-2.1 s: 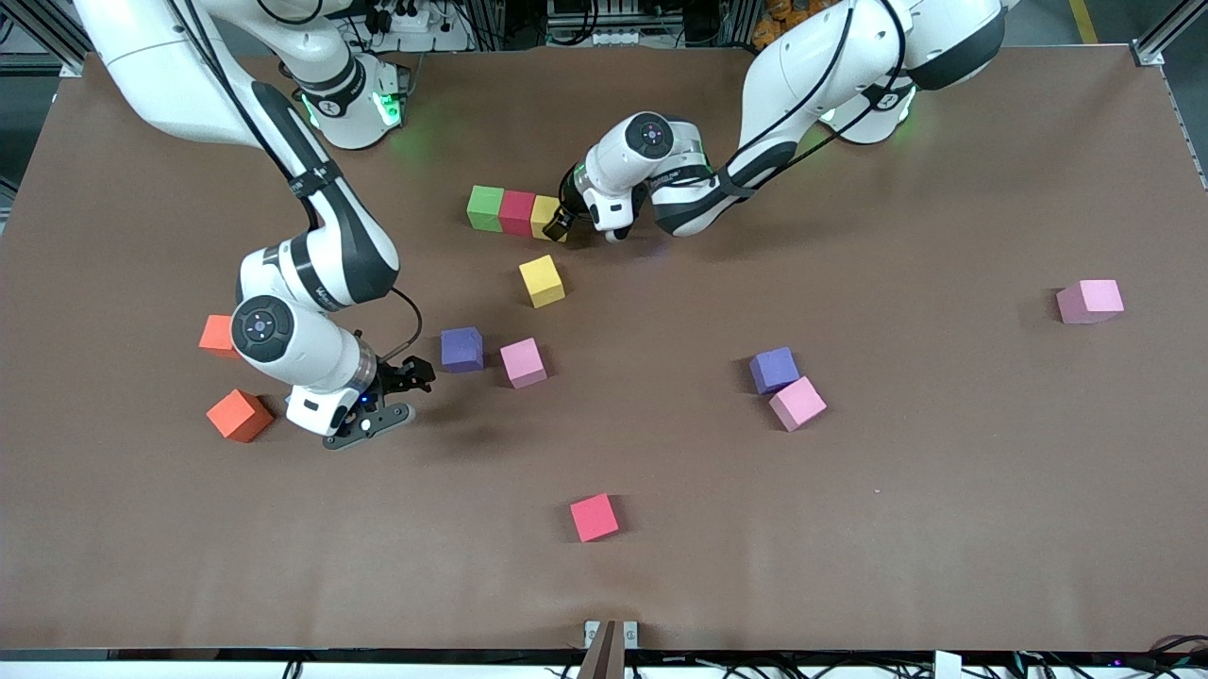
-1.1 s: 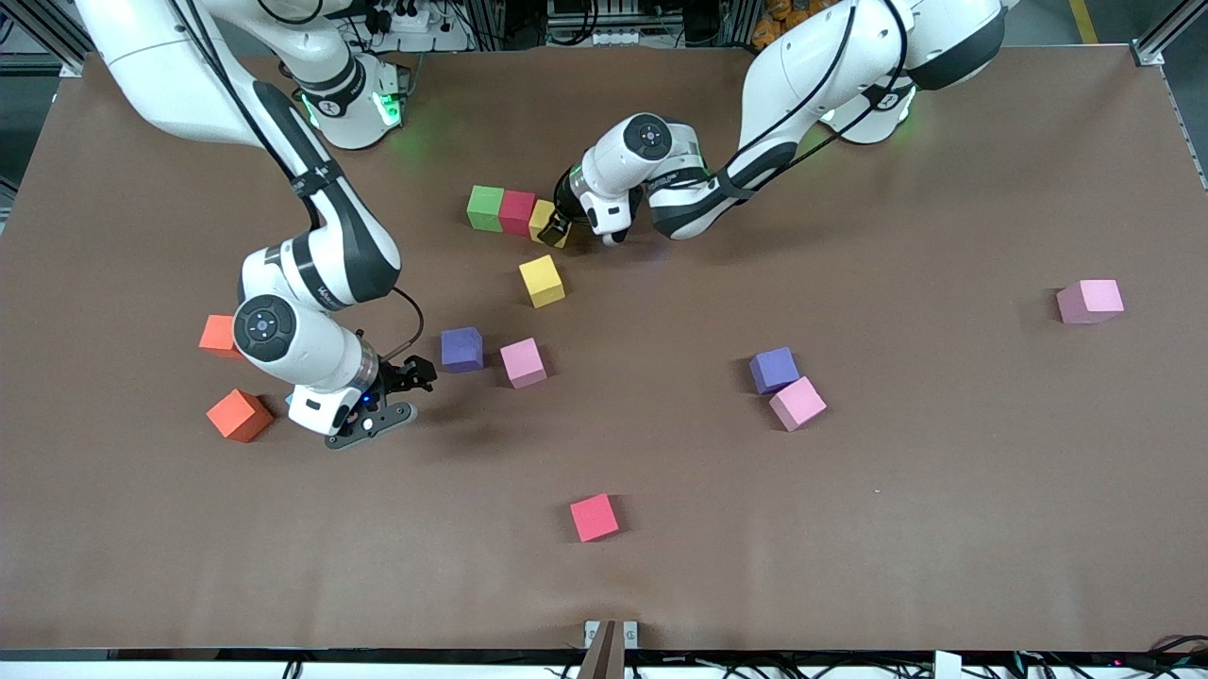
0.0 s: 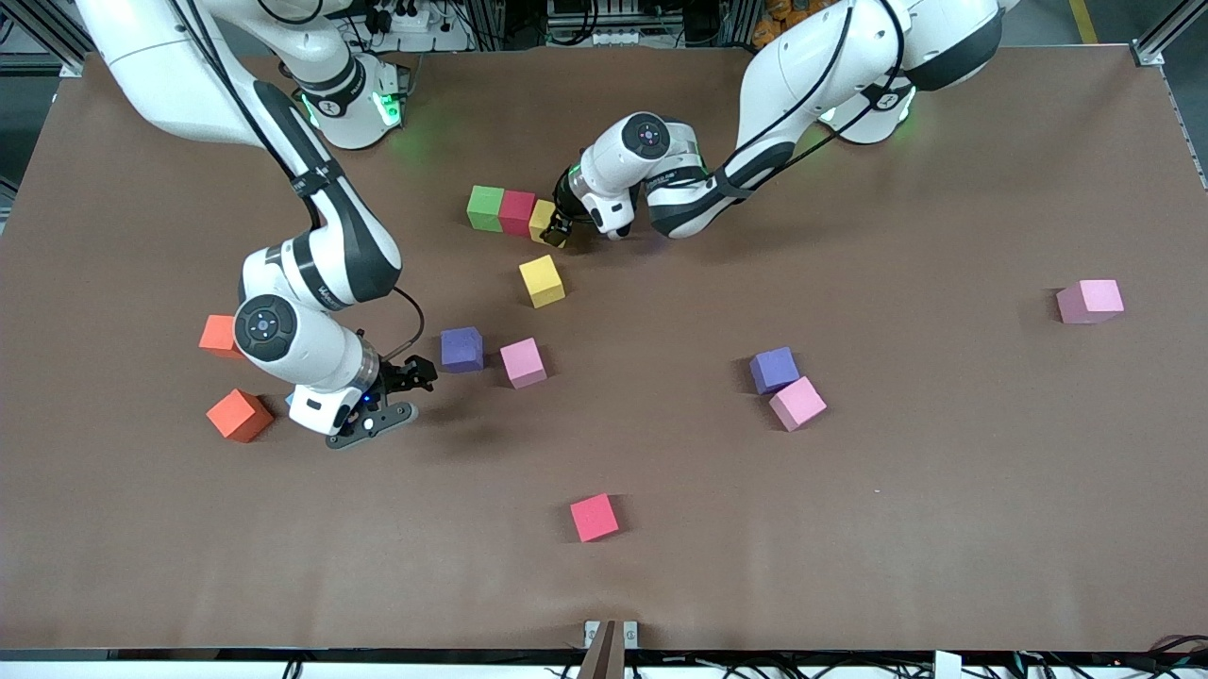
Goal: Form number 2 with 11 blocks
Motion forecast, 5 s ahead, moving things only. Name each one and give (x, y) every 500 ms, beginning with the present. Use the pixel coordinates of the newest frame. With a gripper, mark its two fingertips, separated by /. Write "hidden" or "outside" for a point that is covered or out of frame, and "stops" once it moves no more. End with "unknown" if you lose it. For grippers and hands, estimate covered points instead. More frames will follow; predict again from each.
robot's left gripper: (543, 236)/(553, 196) (544, 235)/(552, 195) (545, 236)/(551, 195) (545, 236)/(551, 195) (545, 236)/(551, 195) (542, 238)/(548, 196) (539, 242)/(544, 200) (530, 233)/(536, 190) (549, 258)/(555, 215) (567, 274)/(586, 236) (600, 277)/(634, 247)
robot's right gripper: (378, 408)/(428, 386) (380, 407)/(429, 386) (381, 407)/(430, 386) (405, 403)/(453, 379) (412, 371)/(461, 343) (417, 351)/(465, 321) (417, 351)/(465, 321) (417, 351)/(464, 322) (417, 352)/(466, 322) (433, 343)/(481, 311) (434, 342)/(481, 310)

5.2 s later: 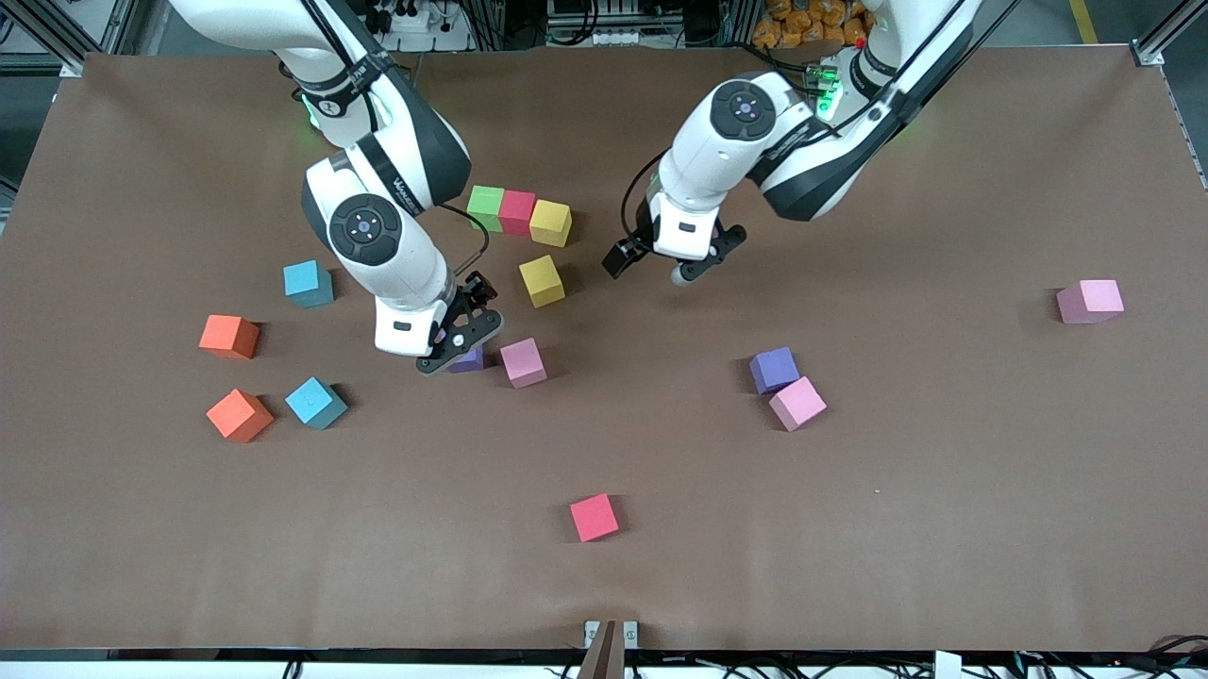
robot's left gripper: (613, 274)/(651, 245) (668, 266)/(717, 245) (743, 272)/(799, 252) (818, 281)/(879, 260) (861, 271)/(931, 256) (879, 272)/(952, 263) (887, 273)/(961, 264) (887, 273)/(961, 264) (883, 272)/(957, 263) (879, 270)/(953, 262) (872, 268)/(948, 261)
robot's right gripper: (435, 342)/(482, 310) (436, 342)/(483, 309) (439, 341)/(486, 308) (441, 341)/(488, 308) (450, 337)/(496, 303) (460, 331)/(507, 298) (487, 311)/(532, 277) (508, 301)/(547, 269) (525, 295)/(564, 266) stops

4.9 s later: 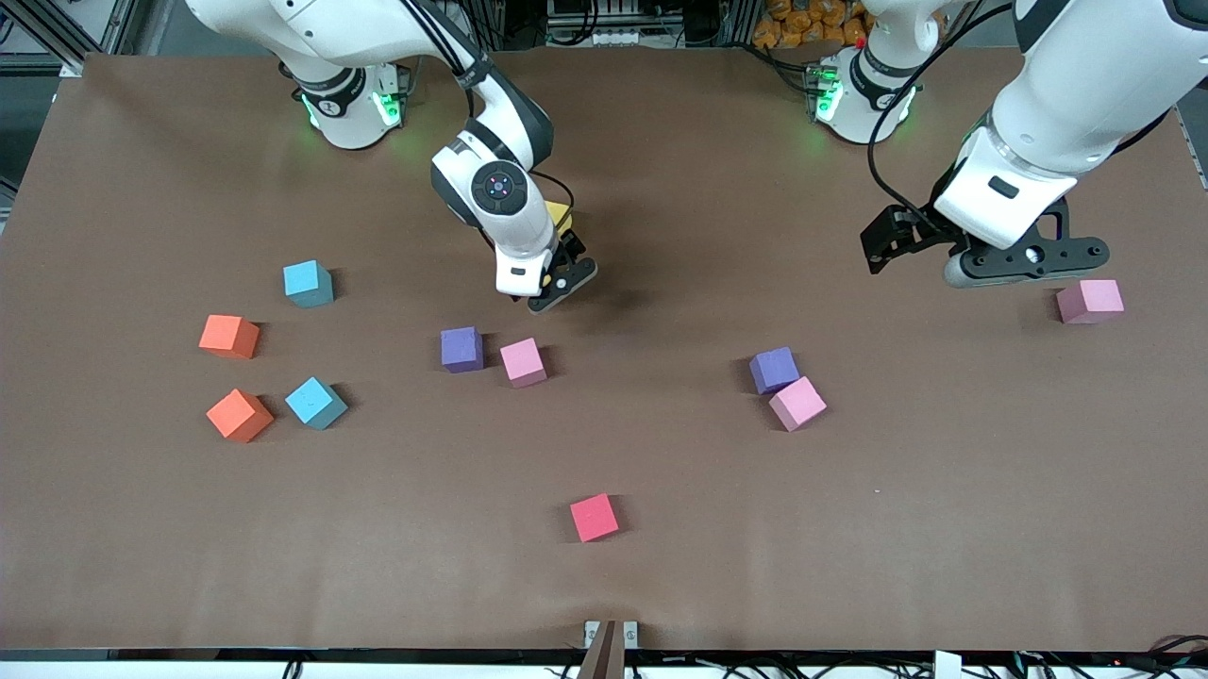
yellow cube: (542, 281) (542, 281) (542, 281) (542, 281) (542, 281) hidden (542, 260) (540, 257) (542, 255) (546, 251) (547, 247)
robot's right gripper: (532, 293)/(570, 264) (527, 296)/(566, 268) (524, 295)/(564, 267) (524, 291)/(565, 268) (532, 286)/(561, 274) (531, 279)/(559, 273) (535, 261)/(560, 262) (533, 258)/(557, 260) (531, 257)/(556, 259) (532, 251)/(557, 252) (534, 246)/(558, 248)

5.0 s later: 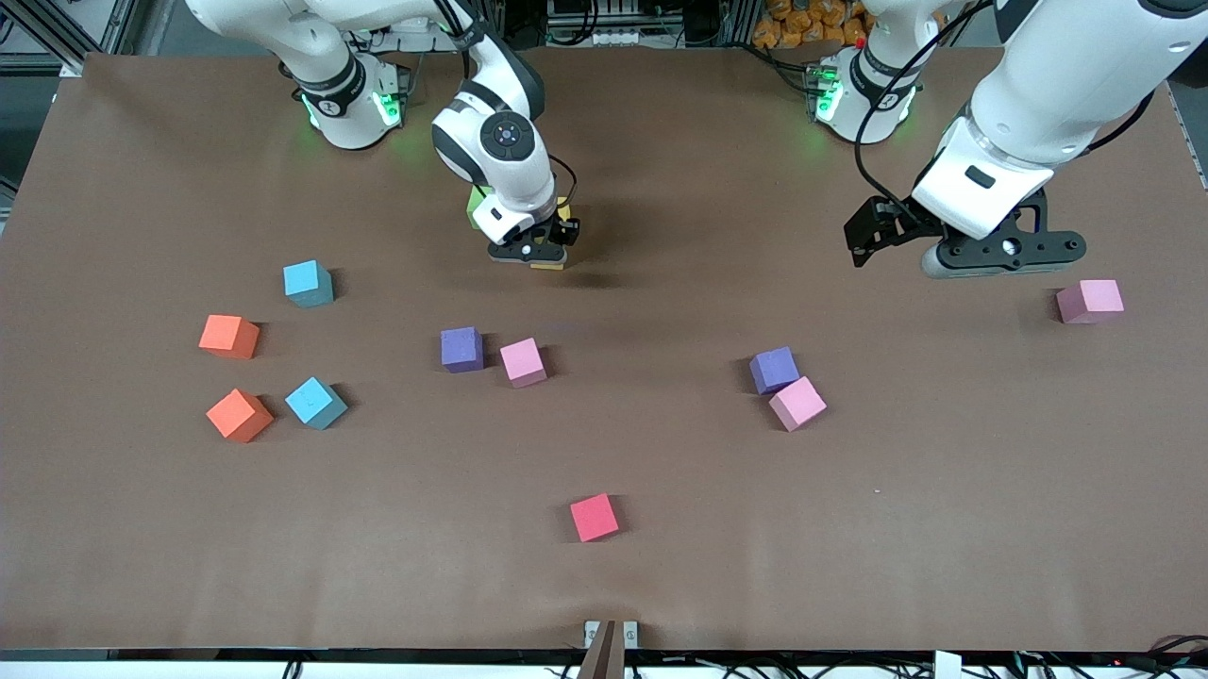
robot's left gripper: (857, 261)/(933, 257) (857, 261)/(933, 257) (857, 261)/(933, 257) (857, 261)/(933, 257) (858, 261)/(933, 257) (858, 262)/(933, 257) (860, 262)/(935, 257) (857, 266)/(931, 261) (802, 302)/(868, 300) (738, 344)/(798, 332) (783, 396)/(822, 360)
robot's right gripper: (534, 247)/(558, 248) (536, 246)/(560, 247) (537, 243)/(561, 244) (537, 243)/(561, 243) (520, 236)/(566, 237) (524, 241)/(570, 242) (517, 267)/(565, 270) (474, 301)/(525, 305) (423, 333)/(474, 333) (342, 369)/(394, 361) (305, 395)/(355, 372)

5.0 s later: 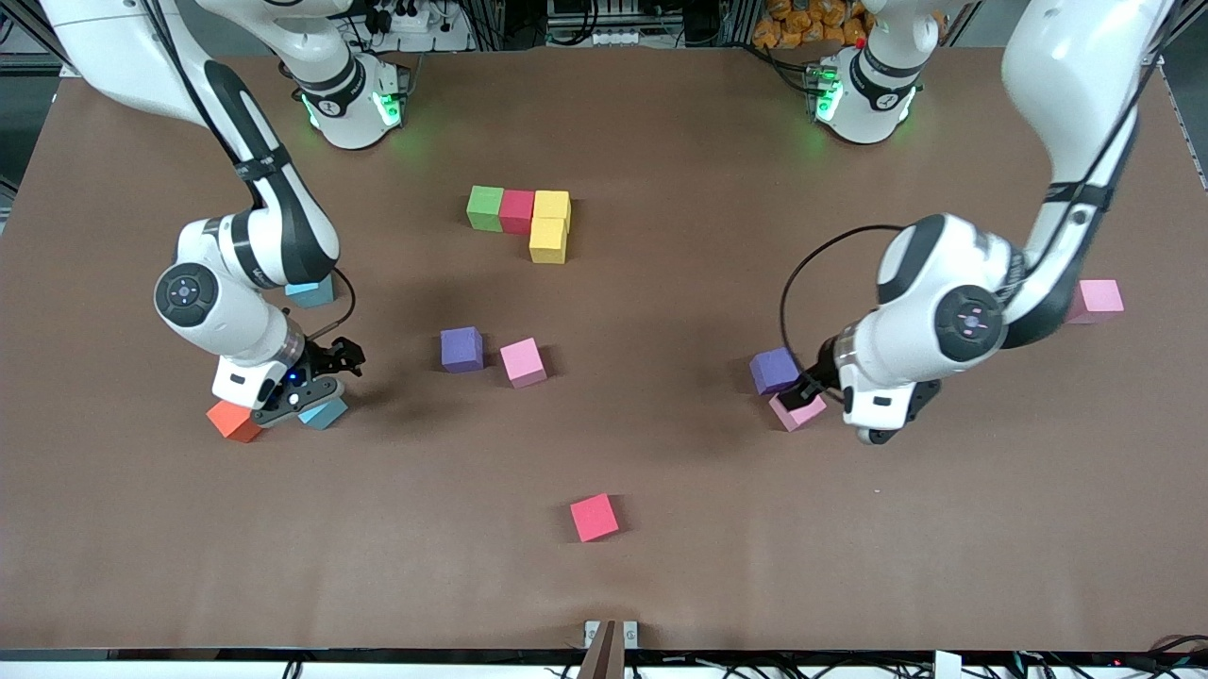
purple cube: (774, 370) (774, 370) (774, 370) (774, 370) (773, 372) (767, 373) (710, 369) (622, 326) hidden hidden hidden
robot's left gripper: (785, 394)/(825, 358) (765, 400)/(804, 368) (756, 390)/(799, 366) (758, 385)/(803, 366) (751, 381)/(793, 365) (757, 379)/(782, 369) (705, 371)/(733, 364) (606, 319)/(636, 321) (552, 272)/(581, 276) (546, 272)/(574, 273) (552, 283)/(581, 284)
robot's right gripper: (306, 394)/(356, 372) (290, 415)/(337, 386) (284, 427)/(330, 398) (294, 426)/(339, 397) (294, 423)/(339, 395) (277, 410)/(326, 396) (262, 404)/(311, 404) (279, 402)/(327, 406) (289, 396)/(337, 400) (297, 395)/(333, 398) (300, 393)/(329, 397)

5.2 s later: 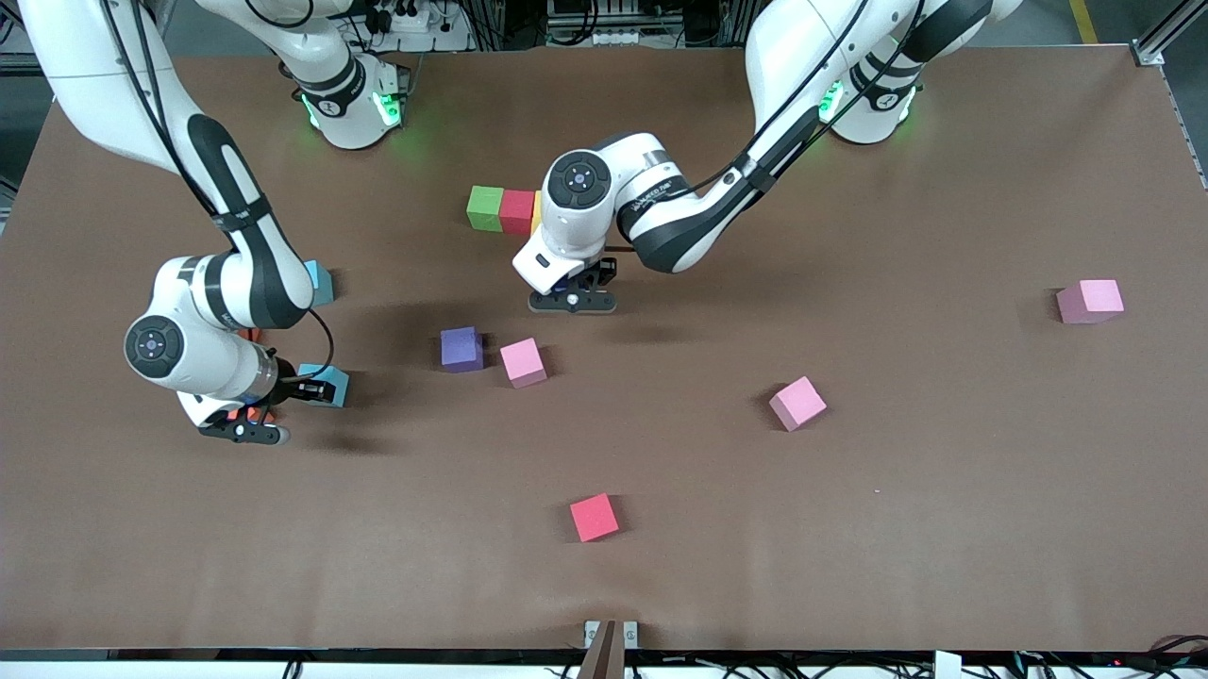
light blue cube: (325, 385) (322, 376) (325, 366) (338, 361) (333, 355) (321, 356) (323, 356) (322, 344) (323, 338) (331, 338) (340, 339)
robot's left gripper: (553, 285)/(582, 286) (550, 294)/(580, 294) (535, 289)/(564, 288) (531, 277)/(559, 277) (530, 271)/(557, 271) stops
robot's right gripper: (299, 392)/(329, 396) (295, 379)/(322, 385) (298, 370)/(324, 379) (314, 368)/(338, 378) (302, 357)/(326, 369) (293, 358)/(316, 371) (296, 354)/(317, 371) (296, 339)/(316, 357) (297, 334)/(316, 352) (309, 335)/(327, 354) (316, 334)/(333, 355)

